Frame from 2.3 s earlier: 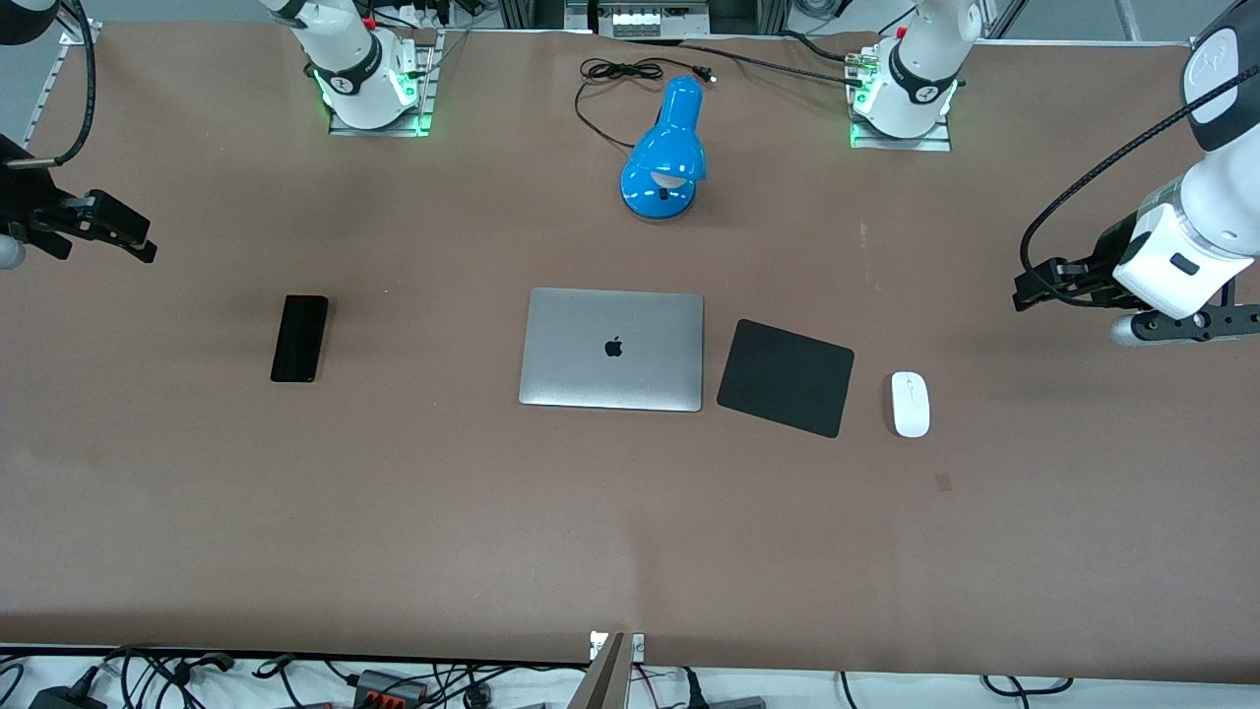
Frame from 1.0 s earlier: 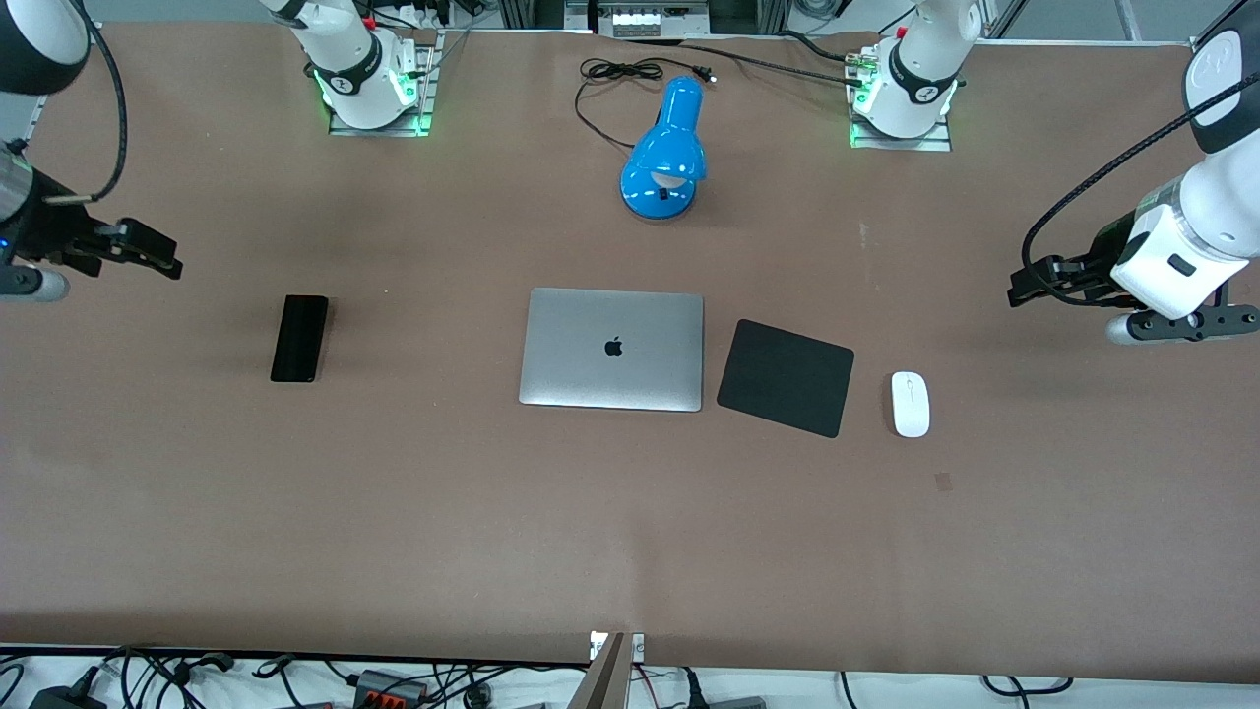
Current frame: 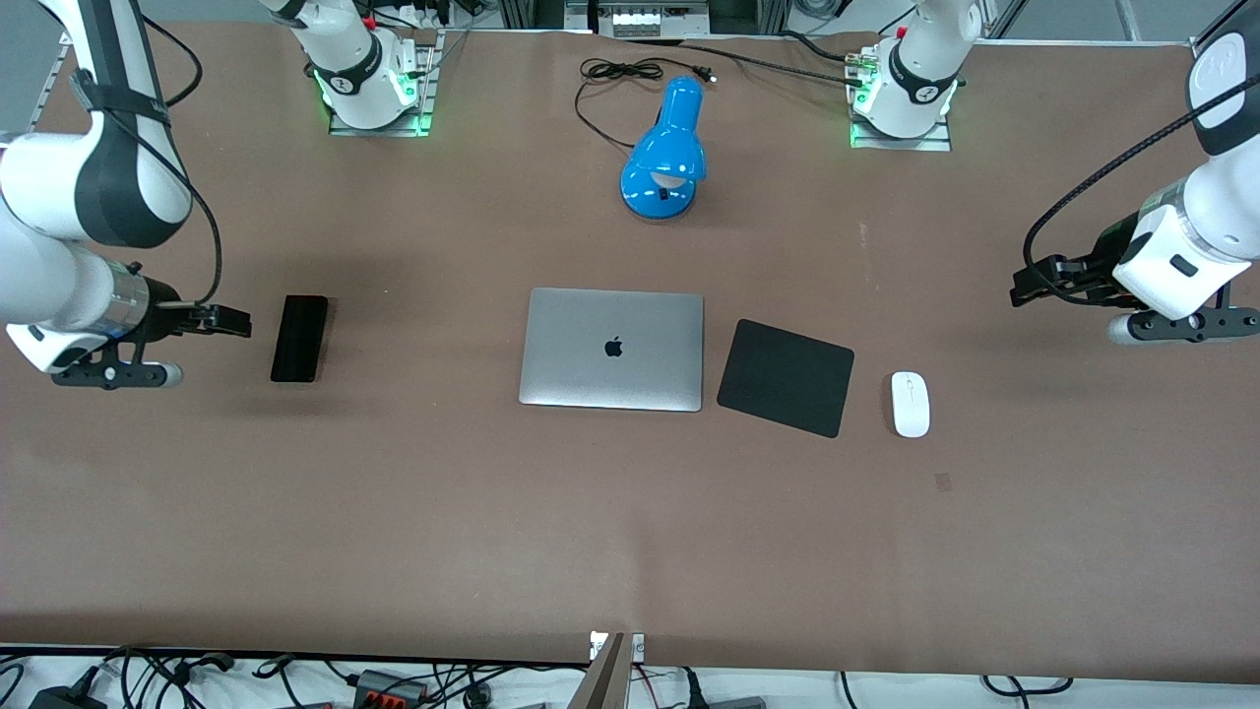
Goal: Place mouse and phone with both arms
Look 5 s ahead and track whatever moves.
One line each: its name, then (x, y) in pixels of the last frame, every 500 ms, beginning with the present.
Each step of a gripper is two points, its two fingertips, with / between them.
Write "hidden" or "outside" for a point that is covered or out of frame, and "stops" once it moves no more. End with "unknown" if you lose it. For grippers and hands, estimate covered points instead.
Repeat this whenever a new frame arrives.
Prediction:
white computer mouse: (910, 404) (910, 404) (910, 404) (910, 404) (910, 404) (910, 404) (910, 404) (910, 404) (847, 379) (808, 368) (791, 367)
robot's left gripper: (1014, 300)/(1083, 297) (949, 384)/(1006, 385) (922, 407)/(981, 413) (904, 399)/(960, 405) (892, 409)/(944, 415) (877, 392)/(927, 399) (882, 393)/(930, 399) (888, 396)/(921, 401) (847, 377)/(882, 381) (759, 354)/(793, 359) (758, 359)/(790, 364)
robot's right gripper: (184, 330)/(246, 331) (216, 343)/(273, 343) (244, 344)/(298, 346) (264, 343)/(313, 350) (269, 339)/(318, 348) (271, 337)/(318, 347) stops

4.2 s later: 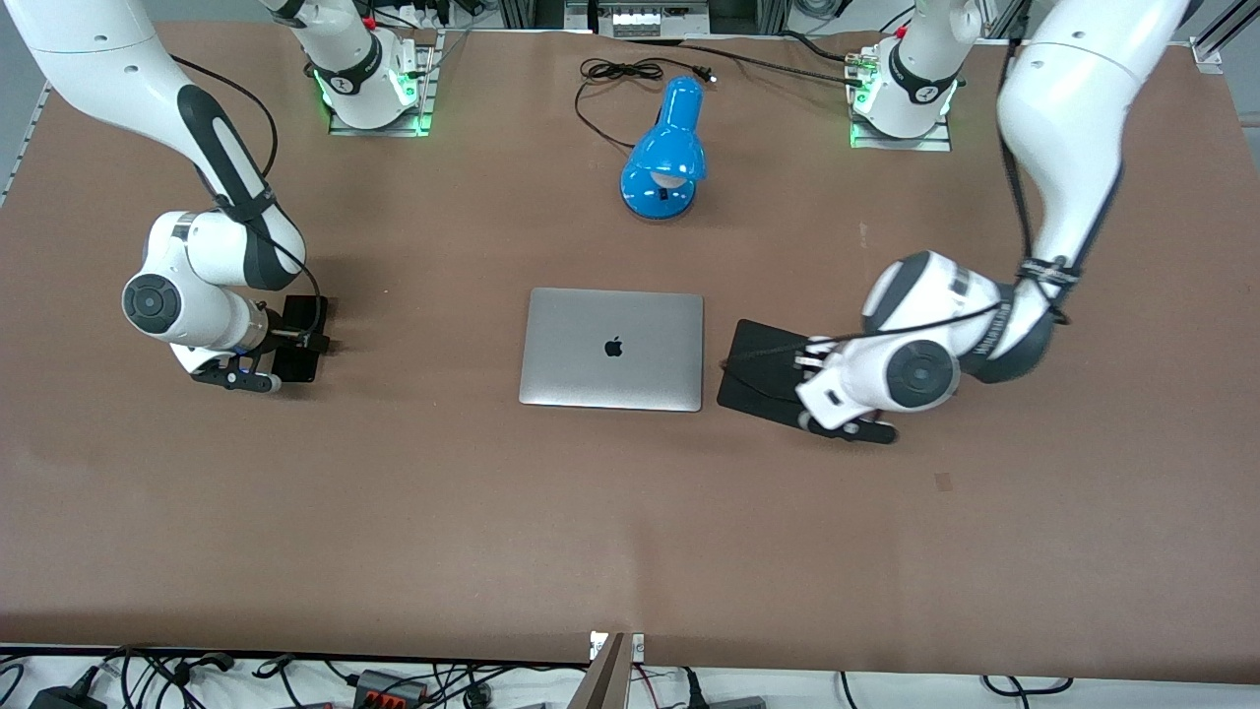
black smartphone: (299, 339) (302, 343) (305, 347) (316, 354) (399, 363) (454, 360) (470, 357) (480, 355) stops
white computer mouse: (819, 368) (803, 367) (786, 367) stops
robot's left gripper: (809, 363)/(844, 368) (756, 357)/(789, 362) (757, 358)/(791, 363) (794, 363)/(849, 368) (875, 356)/(939, 354) (928, 309)/(998, 304) (1010, 288)/(1083, 275) (1002, 256)/(1077, 243) (976, 268)/(1047, 257) (949, 253)/(1022, 246) (948, 252)/(1021, 247)
robot's right gripper: (274, 337)/(322, 345) (281, 338)/(321, 345) (282, 342)/(322, 346) (289, 358)/(333, 360) (378, 363)/(420, 367) (441, 358)/(481, 362) (447, 355)/(487, 361) (461, 355)/(501, 362) (465, 354)/(506, 361) (443, 363)/(494, 374) (361, 377)/(422, 387)

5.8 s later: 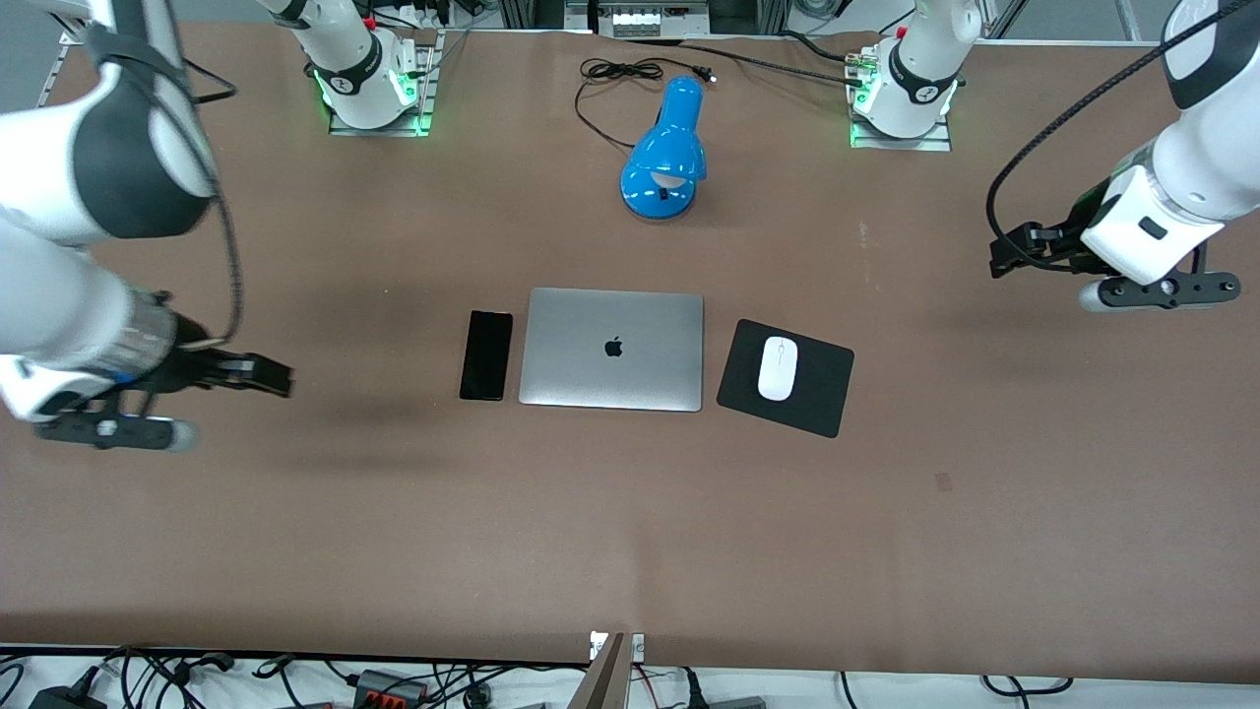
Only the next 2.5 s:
robot's left gripper: (994, 271)/(1067, 268) (1000, 276)/(1072, 271) (1011, 286)/(1081, 278) (1005, 292)/(1074, 285) stops
robot's right gripper: (209, 381)/(280, 388) (85, 367)/(164, 373) (55, 320)/(137, 324) (77, 279)/(156, 283) (99, 263)/(174, 266) (93, 259)/(170, 259)

